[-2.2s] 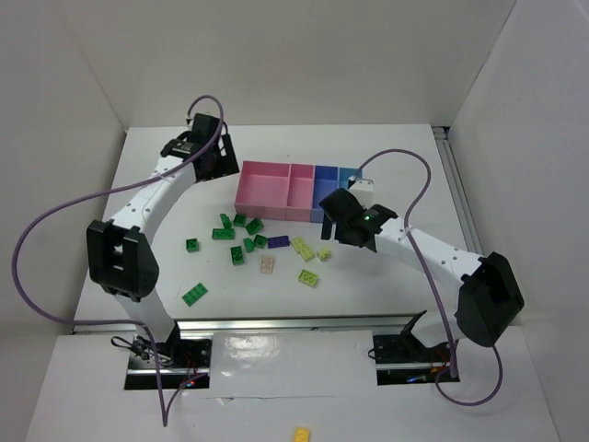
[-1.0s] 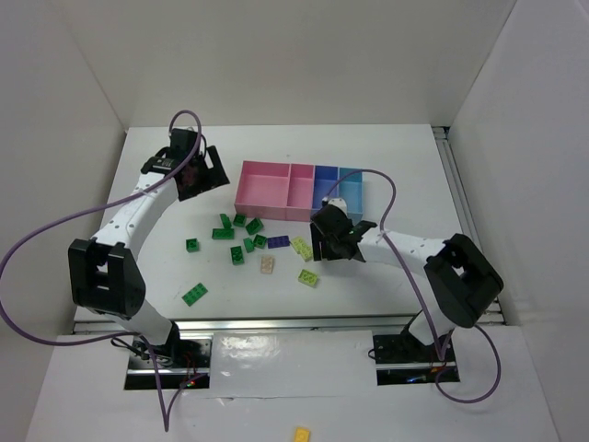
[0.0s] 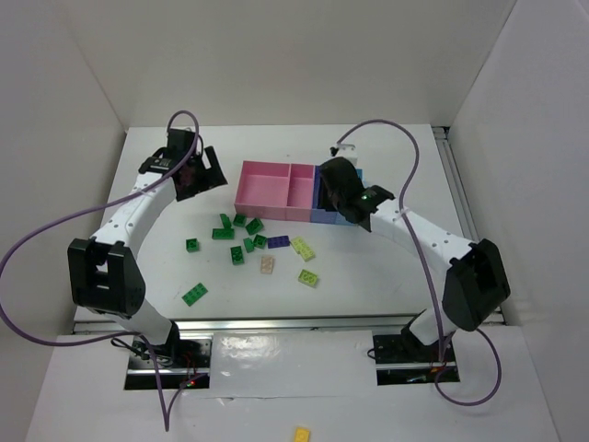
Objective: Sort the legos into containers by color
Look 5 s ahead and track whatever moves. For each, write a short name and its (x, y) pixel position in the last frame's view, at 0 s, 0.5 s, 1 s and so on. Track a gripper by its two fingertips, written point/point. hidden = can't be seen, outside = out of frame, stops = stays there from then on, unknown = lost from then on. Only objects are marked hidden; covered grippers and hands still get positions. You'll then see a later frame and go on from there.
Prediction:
square lime brick: (306, 252) (306, 252) (306, 252) hidden hidden hidden hidden (322, 179) (322, 179) hidden hidden
robot's left gripper: (194, 193)/(222, 183) (191, 198)/(218, 187) (190, 198)/(217, 188) (191, 206)/(219, 196) (193, 206)/(221, 197) (196, 209)/(224, 200) (195, 209)/(222, 200) (192, 210)/(220, 200) (188, 211)/(216, 202) stops
robot's right gripper: (322, 198)/(333, 198) (322, 186)/(343, 188) (300, 239)/(326, 232) (298, 259)/(319, 251) (303, 253)/(314, 249) (324, 198)/(335, 198) (313, 208)/(336, 206) (297, 252)/(318, 244) (298, 244)/(307, 240) (321, 187)/(334, 187) (302, 226)/(327, 219)

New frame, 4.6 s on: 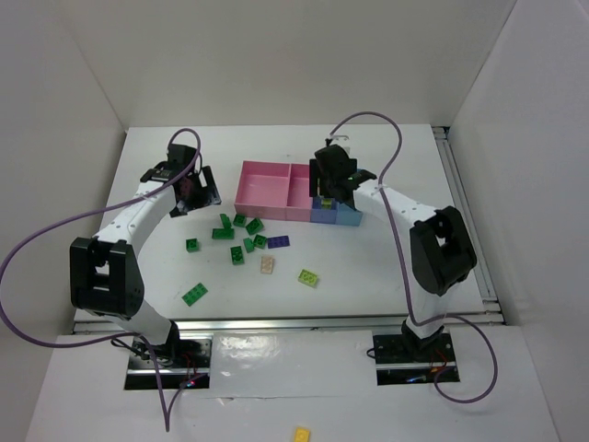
rectangular lime brick: (308, 277) (308, 277) hidden hidden hidden hidden (324, 194) (324, 194) hidden (324, 194) (324, 194)
tan brick: (267, 264) (267, 264) (267, 264) (267, 264) (267, 264) (267, 264) hidden hidden hidden (346, 203) (350, 193)
robot's right gripper: (317, 188)/(341, 188) (291, 258)/(315, 245) (300, 287)/(317, 273) (301, 250)/(310, 245) (308, 187)/(333, 186) (281, 218)/(308, 212) (252, 268)/(279, 259) (262, 257)/(272, 255) (336, 196)/(347, 198) (339, 180)/(361, 185) (276, 238)/(298, 227)

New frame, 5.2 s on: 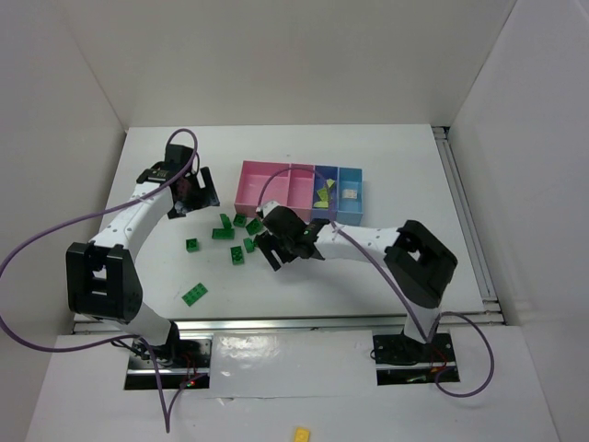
dark purple brick: hidden (278, 241) (278, 241) hidden hidden hidden hidden hidden (296, 195) stops
robot's left gripper: (185, 214)/(214, 205) (185, 215)/(214, 206) (185, 216)/(214, 207) (186, 214)/(214, 205) (186, 214)/(214, 205) (184, 214)/(213, 205) (183, 214)/(212, 204) (188, 212)/(216, 203) (193, 219)/(217, 211) (175, 243)/(198, 232) (186, 249)/(194, 245)
robot's right gripper: (273, 260)/(293, 245) (269, 249)/(290, 232) (268, 254)/(284, 239) (266, 261)/(276, 252) (277, 259)/(284, 253) (283, 237)/(292, 231) (282, 194)/(292, 191) (297, 177)/(308, 176) (292, 182)/(312, 180) (297, 180)/(320, 178) (297, 191)/(320, 188)

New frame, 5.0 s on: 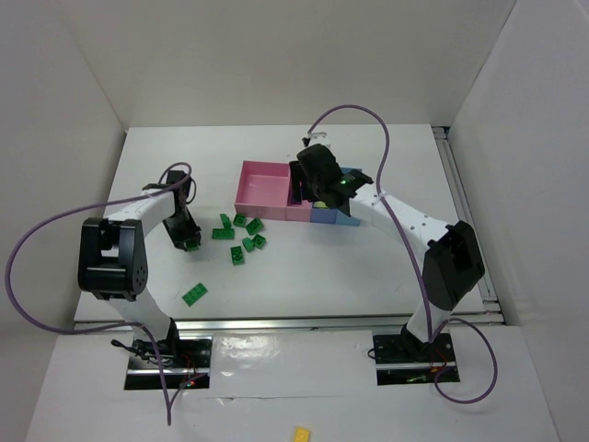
small green brick: (192, 245) (206, 196) (259, 194) (264, 196) (264, 196) (264, 196) (265, 196) (272, 200) stops
narrow green brick: (225, 220) (225, 220) (225, 220) (225, 220) (223, 221) (218, 216) (227, 174) (256, 184) stops
robot's left gripper: (186, 249)/(194, 245) (203, 198)/(208, 196) (233, 180)/(259, 171) (206, 217)/(226, 210) (211, 227)/(227, 220) (215, 212)/(215, 211) (224, 168)/(224, 168) (225, 173)/(248, 164) (116, 228)/(138, 210) (119, 241)/(141, 224) (137, 236)/(153, 224)
robot's right gripper: (297, 191)/(320, 188) (303, 188)/(326, 186) (312, 182)/(336, 181) (313, 186)/(336, 184) (312, 189)/(335, 187) (311, 190)/(334, 188) (310, 190)/(334, 188) (311, 191)/(334, 189) (308, 192)/(331, 190) (305, 198)/(328, 195) (305, 200)/(328, 196)

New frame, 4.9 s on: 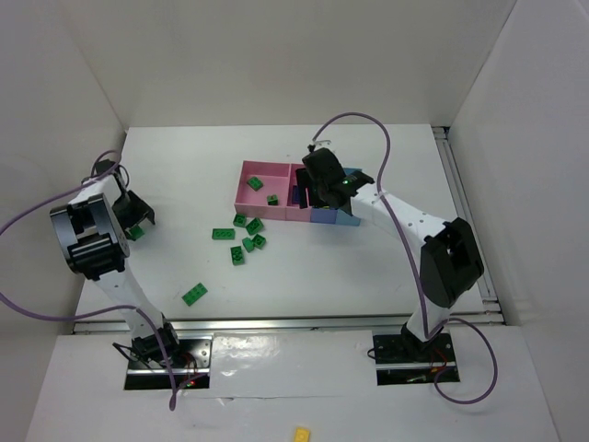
small green brick: (135, 232) (147, 221) (207, 201) (267, 182) (273, 181) stops
long green brick: (194, 294) (194, 294) (194, 294) (194, 294) (194, 294) (194, 294) (194, 294) (199, 289) (216, 273) (221, 269) (224, 271)
robot's left gripper: (134, 239)/(151, 225) (150, 227)/(154, 223) (185, 203)/(191, 200) (243, 175)/(267, 171) (197, 218)/(226, 212) (190, 277)/(219, 264) (184, 302)/(209, 280) (185, 303)/(207, 282) (211, 277)/(236, 263) (201, 267)/(230, 259) (215, 273)/(239, 270)

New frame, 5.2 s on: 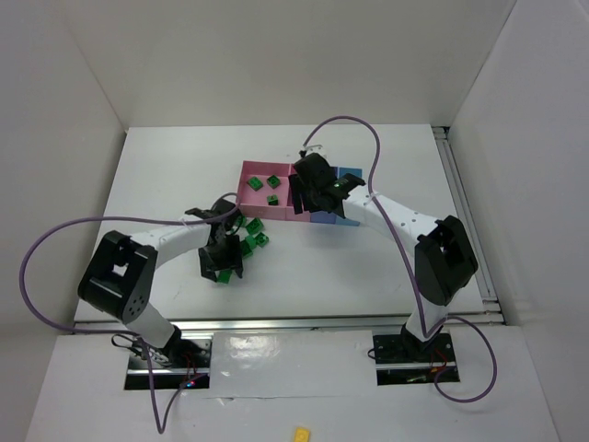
long green brick: (225, 273) (228, 255) (242, 191) (272, 192) stops
long green brick: hidden hidden (223, 234) (223, 234) (223, 234) (222, 233) (216, 228) (246, 186) (269, 174) stops
robot's left gripper: (216, 279)/(238, 276) (222, 267)/(225, 266) (241, 192)/(244, 191) (235, 185)/(257, 180) (200, 243)/(222, 227) (214, 241)/(229, 227) (212, 240)/(217, 236) (236, 165)/(253, 156) (214, 212)/(240, 205) (224, 218)/(246, 217) (235, 217)/(243, 217)
robot's right gripper: (300, 205)/(323, 201) (300, 206)/(323, 201) (307, 201)/(331, 197) (320, 190)/(346, 189) (313, 198)/(338, 196) (311, 199)/(335, 197) (310, 200)/(335, 197) stops

